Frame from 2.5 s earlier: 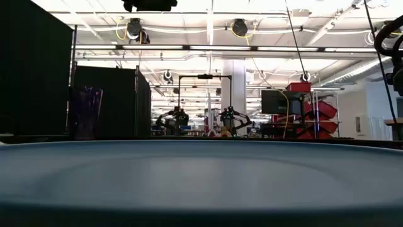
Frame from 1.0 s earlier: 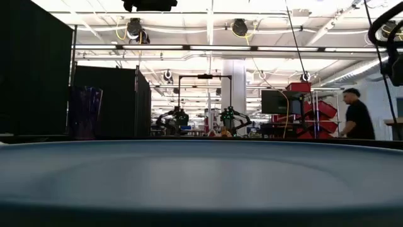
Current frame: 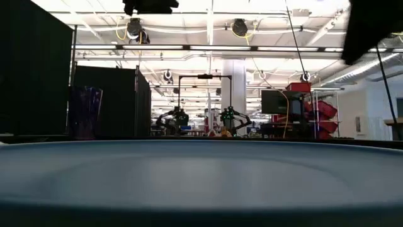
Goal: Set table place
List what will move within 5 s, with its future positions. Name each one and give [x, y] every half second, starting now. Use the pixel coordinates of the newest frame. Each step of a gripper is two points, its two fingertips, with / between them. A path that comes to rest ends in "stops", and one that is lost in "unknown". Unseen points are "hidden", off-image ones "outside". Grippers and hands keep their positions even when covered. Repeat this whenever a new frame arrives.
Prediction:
purple faceted cup: [85, 113] [85, 113] [85, 113] [85, 113] [85, 113] [85, 113] [84, 113] [116, 100] [149, 88] [175, 81] [172, 97]
left gripper: outside outside outside [81, 64]/[94, 66] [69, 78]/[84, 80] [65, 83]/[80, 85] [62, 97]/[78, 96] [97, 91]/[110, 89] [132, 84]/[141, 82] [160, 82]/[166, 78] [160, 94]/[165, 90]
right gripper: [342, 58]/[349, 65] [290, 59]/[296, 65] [238, 60]/[243, 66] [196, 63]/[200, 69] [195, 66]/[199, 72] [196, 69]/[199, 77] [196, 69]/[199, 77] [207, 65]/[210, 72] [218, 61]/[221, 67] [228, 57]/[231, 62] [233, 54]/[237, 59]

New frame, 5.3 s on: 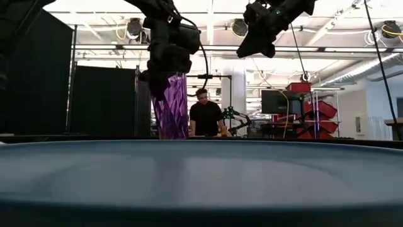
purple faceted cup: [171, 107] [174, 107] [177, 107] [179, 107] [179, 107] [179, 107] [181, 108] [199, 88] [248, 56] [296, 57] [307, 86]
left gripper: [159, 101]/[164, 97] [164, 89]/[168, 86] [168, 78]/[173, 76] [162, 57]/[166, 55] [142, 38]/[147, 36] [133, 44]/[138, 43] [133, 48]/[138, 46] [135, 48]/[140, 46] [128, 44]/[133, 41] [133, 33]/[136, 27] [156, 36]/[157, 28]
right gripper: [237, 52]/[240, 57] [233, 52]/[236, 57] [230, 52]/[233, 57] [220, 59]/[223, 64] [202, 71]/[207, 79] [189, 76]/[196, 87] [188, 95]/[194, 104] [205, 84]/[210, 88] [252, 53]/[255, 56] [298, 56]/[302, 59] [310, 81]/[319, 77]

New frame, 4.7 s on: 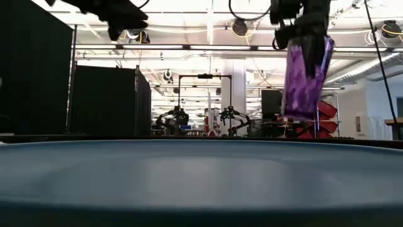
purple faceted cup: [306, 78] [308, 91] [307, 91] [311, 100] stops
left gripper: [147, 25]/[148, 17] [162, 43]/[163, 35] [171, 45]/[173, 38] [171, 45]/[172, 38] [171, 45]/[172, 38] [170, 45]/[171, 38] [170, 44]/[172, 37] [157, 37]/[160, 29] [138, 26]/[140, 18] [131, 32]/[134, 25] [125, 38]/[127, 31]
right gripper: [308, 74]/[313, 78] [312, 86]/[322, 77] [310, 86]/[321, 77] [314, 93]/[317, 84] [310, 95]/[317, 83] [306, 83]/[312, 76] [301, 48]/[305, 44] [324, 10]/[329, 11] [334, 22]/[339, 25] [330, 34]/[333, 40] [325, 47]/[328, 56]

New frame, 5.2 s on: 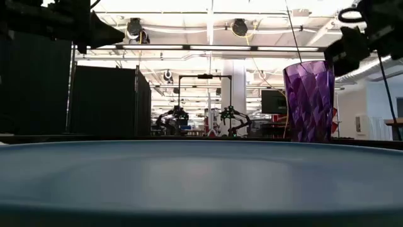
purple faceted cup: [310, 102] [309, 102] [308, 102] [306, 102] [293, 105] [285, 106] stops
left gripper: [122, 40]/[125, 34] [122, 40]/[125, 34] [122, 40]/[125, 34] [122, 40]/[125, 34] [122, 40]/[125, 34] [122, 42]/[125, 36] [120, 40]/[122, 34] [117, 40]/[120, 34] [115, 43]/[118, 36] [117, 39]/[119, 31] [118, 36]/[118, 27]
right gripper: [324, 52]/[326, 62] [326, 60]/[329, 68] [329, 67]/[331, 75] [324, 60]/[325, 70] [323, 60]/[310, 73] [313, 57]/[303, 69] [316, 49]/[308, 60] [316, 49]/[310, 61] [313, 55]/[307, 66] [318, 57]/[310, 68] [322, 57]/[312, 69]

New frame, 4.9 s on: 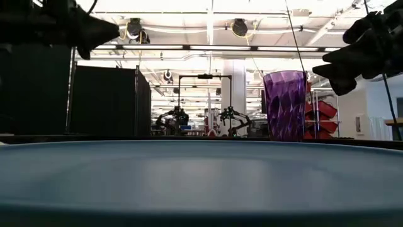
left gripper: [119, 35]/[119, 26] [117, 42]/[115, 32] [114, 55]/[113, 46] [106, 42]/[102, 33] [105, 48]/[100, 39] [104, 54]/[99, 45] stops
right gripper: [322, 57]/[312, 69] [322, 57]/[312, 69] [323, 57]/[312, 69] [324, 57]/[313, 69] [323, 57]/[313, 69] [323, 58]/[312, 69] [323, 56]/[312, 66] [322, 54]/[311, 60] [319, 39]/[317, 44] [317, 42]/[315, 46] [324, 28]/[314, 39]

